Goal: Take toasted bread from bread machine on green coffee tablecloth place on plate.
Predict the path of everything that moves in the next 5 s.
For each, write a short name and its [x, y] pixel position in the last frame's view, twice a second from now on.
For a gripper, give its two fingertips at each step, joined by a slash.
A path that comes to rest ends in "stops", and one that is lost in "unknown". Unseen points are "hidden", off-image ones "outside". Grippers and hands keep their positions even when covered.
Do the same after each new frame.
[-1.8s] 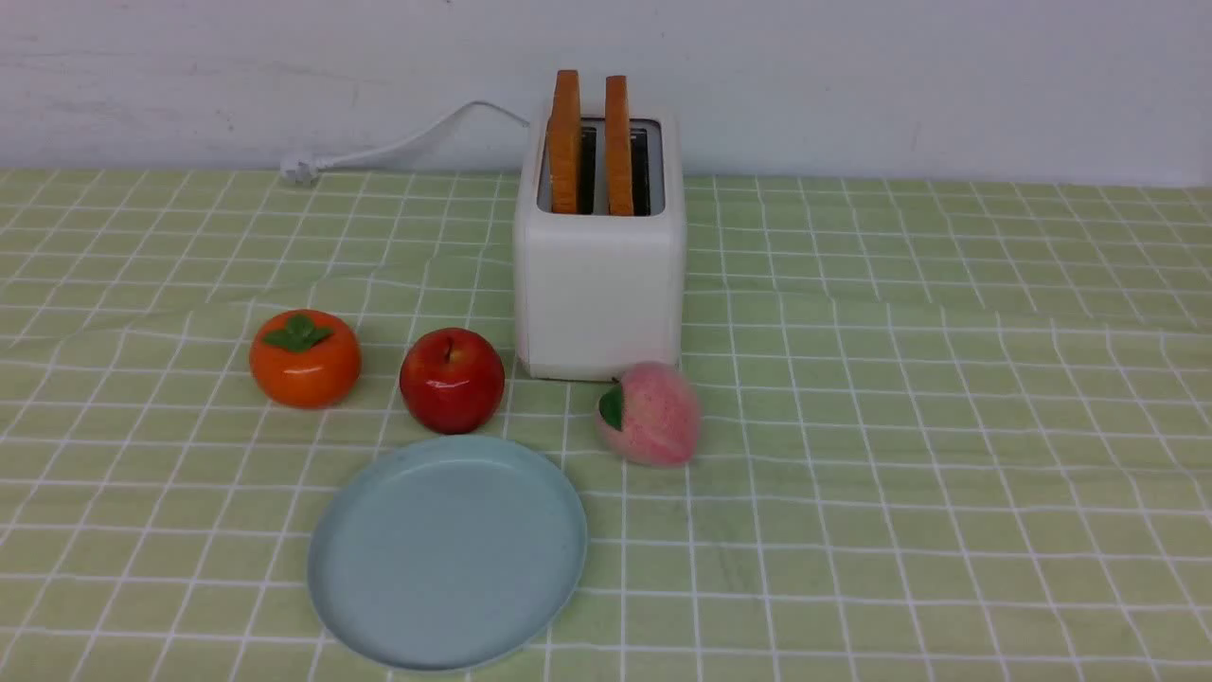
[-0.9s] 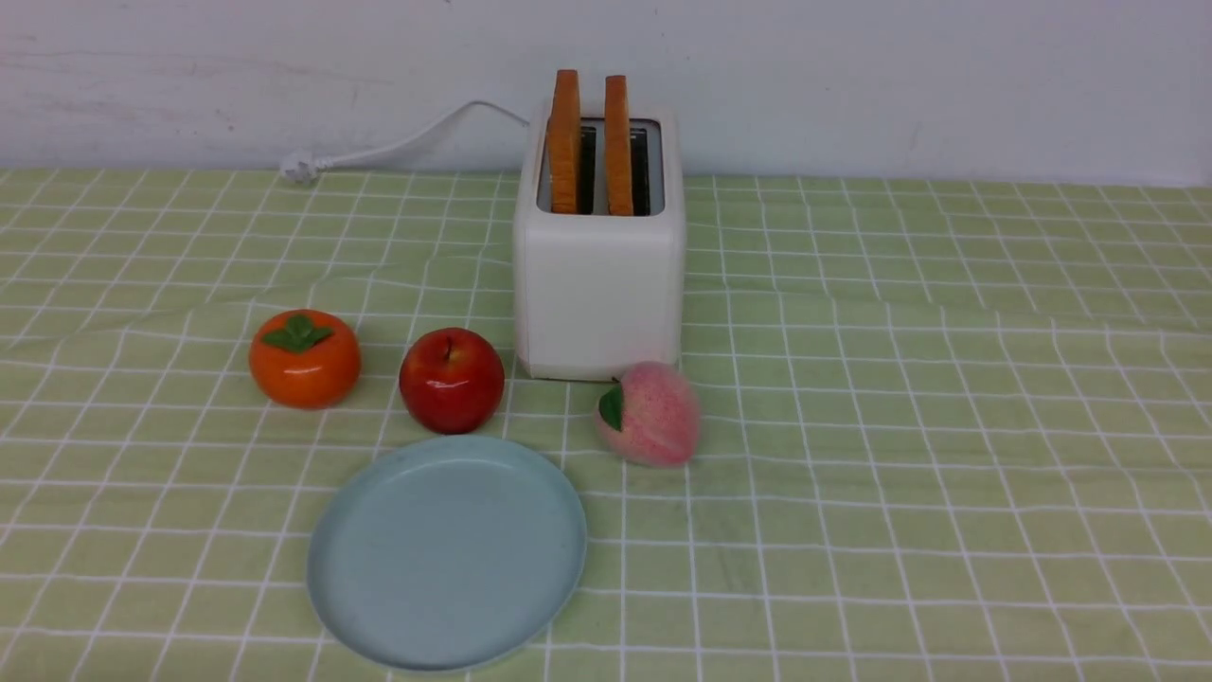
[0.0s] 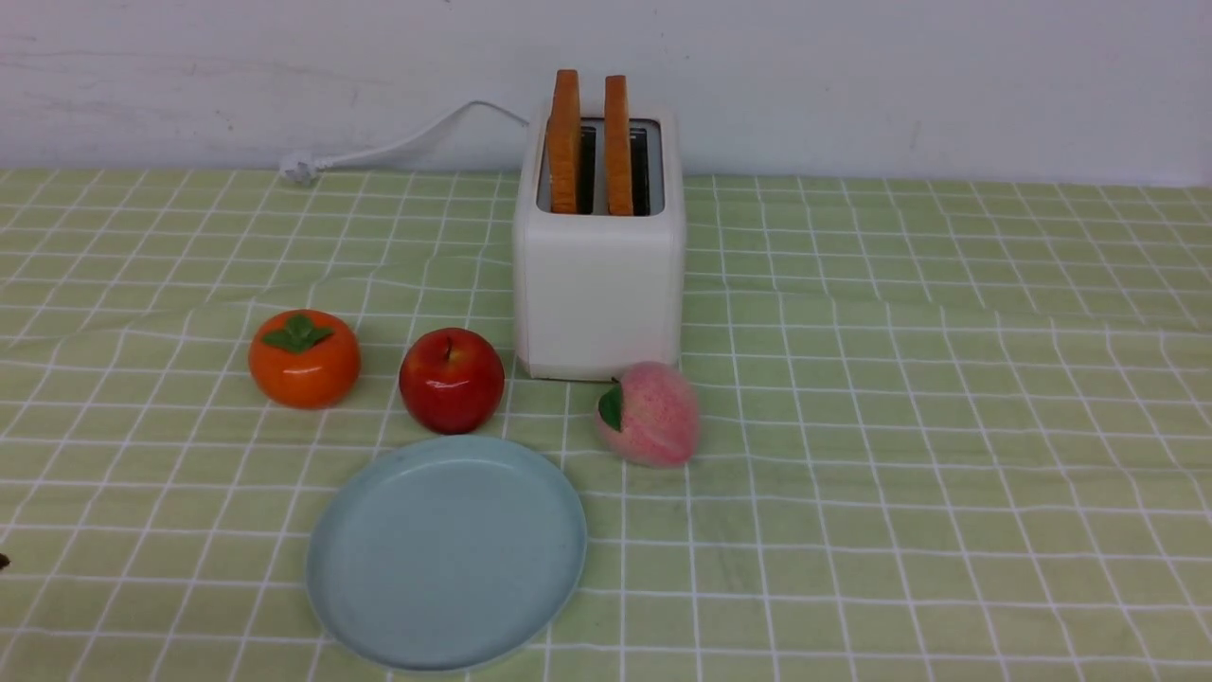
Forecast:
slice of toast: [564, 159] [564, 159] [564, 159] [564, 159] [564, 159] [564, 159] [563, 158] [564, 156] [566, 87] [473, 235] [439, 426]
robot's left gripper: outside [89, 450]/[89, 450] [268, 284]/[268, 284] [465, 248]/[465, 248] [529, 180]/[588, 179] [534, 154]/[588, 155] [539, 142]/[591, 141] [559, 134]/[592, 132] [553, 51]/[569, 49] outside [407, 445]/[425, 443]
robot's right gripper: outside outside outside outside [1205, 410]/[1208, 409] [1201, 410]/[1204, 408] [1202, 405]/[1207, 402] [1203, 402]/[1209, 399] [1203, 402]/[1209, 399] [1188, 427]/[1193, 423] [1143, 526]/[1148, 522]

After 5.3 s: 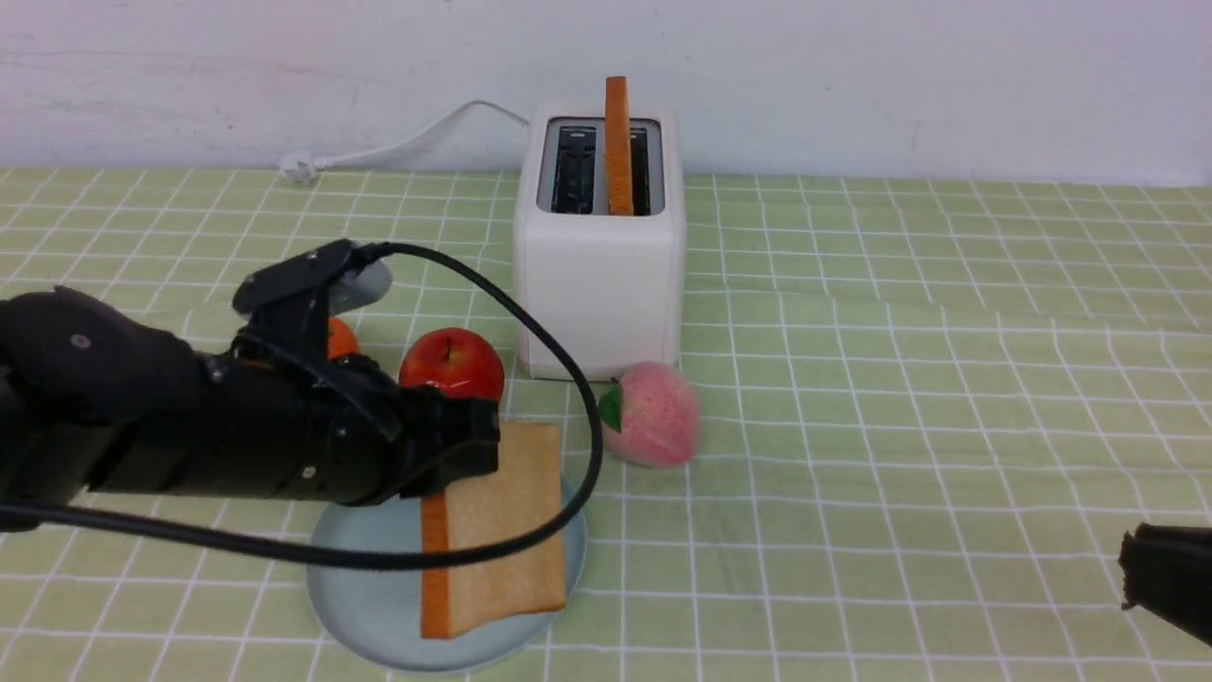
slice of toast: [492, 529] [489, 504] [482, 492] [469, 500] [456, 508] stops
slice of toast: [617, 161] [617, 161] [617, 161] [617, 161] [617, 161] [617, 161] [617, 161] [617, 161] [616, 148] [611, 85] [538, 222]
robot's left gripper: [469, 453]/[485, 450] [462, 414]/[478, 410] [462, 442]/[483, 433] [423, 439]/[490, 420] [364, 330]/[424, 318] [314, 317]/[314, 317] [127, 628]/[127, 628] [120, 610]/[120, 610] [120, 610]/[120, 610] [127, 617]/[127, 617] [115, 606]/[115, 606]
robot's right gripper: [1134, 564]/[1138, 559] [1124, 616]/[1127, 610] [1124, 611]/[1127, 607] [1124, 657]/[1125, 653] [1123, 659]/[1125, 655] [1037, 566]/[1040, 564] [743, 339]/[745, 338] [599, 148]/[660, 136] [590, 146]/[629, 133] [606, 61]/[622, 55] [584, 105]/[603, 96]

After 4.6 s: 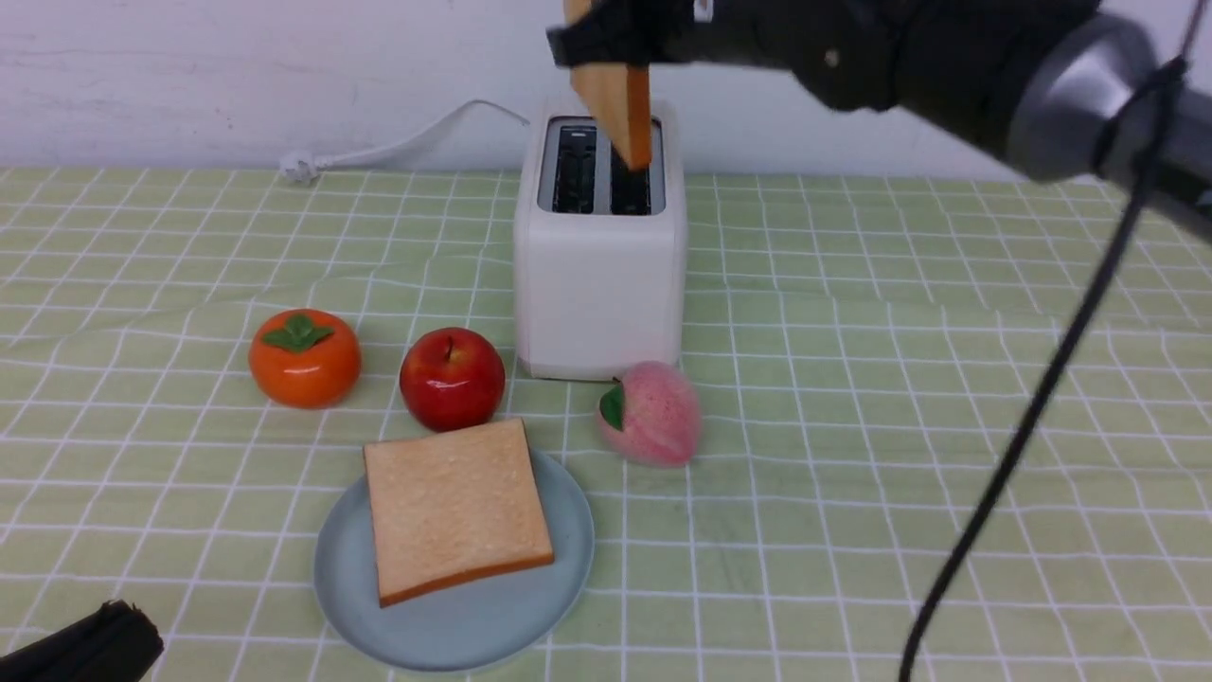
slice of toast: [610, 72] [521, 260] [431, 448] [397, 539] [420, 535] [441, 531] [449, 541] stops
robot's left gripper: [135, 626]/[135, 626] [115, 606]/[115, 606] [118, 609]/[118, 609] outside outside stops
robot's right gripper: outside [534, 227]/[552, 218] [386, 460]/[401, 455] [402, 446]/[416, 443] [445, 450]/[460, 448] [502, 435]/[553, 410] [873, 387]/[885, 382] [1202, 609]/[1209, 606] outside outside outside

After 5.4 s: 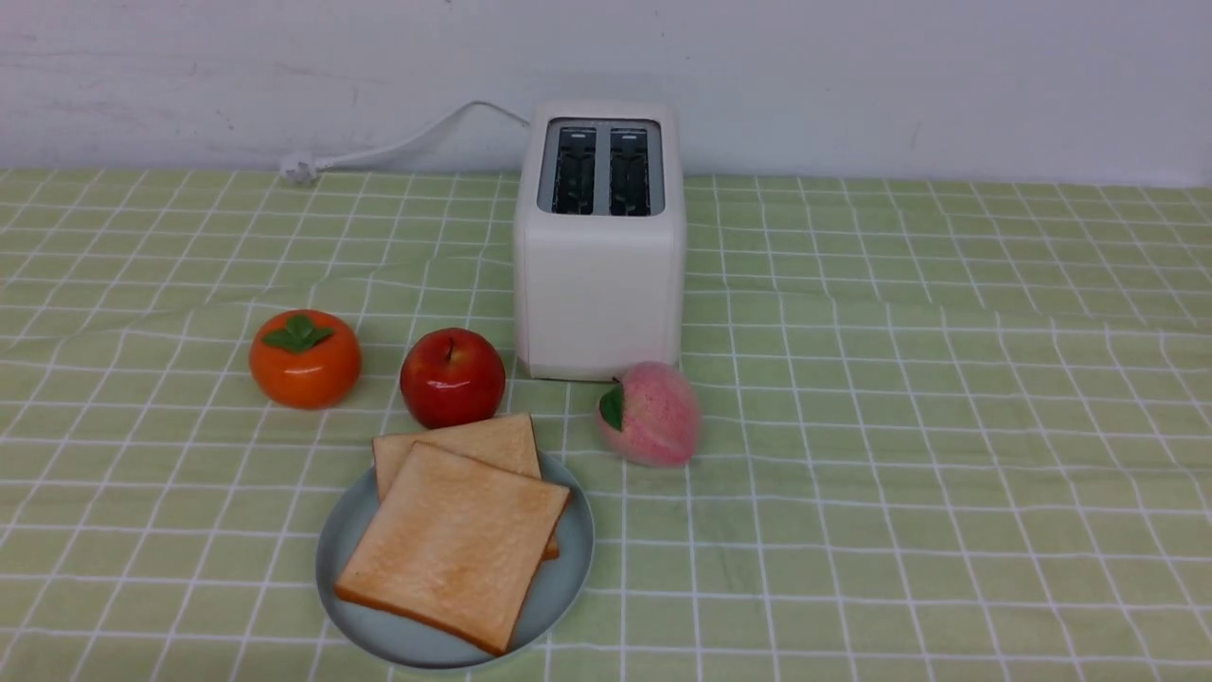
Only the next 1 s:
robot's left gripper: outside [90, 640]/[90, 640] outside

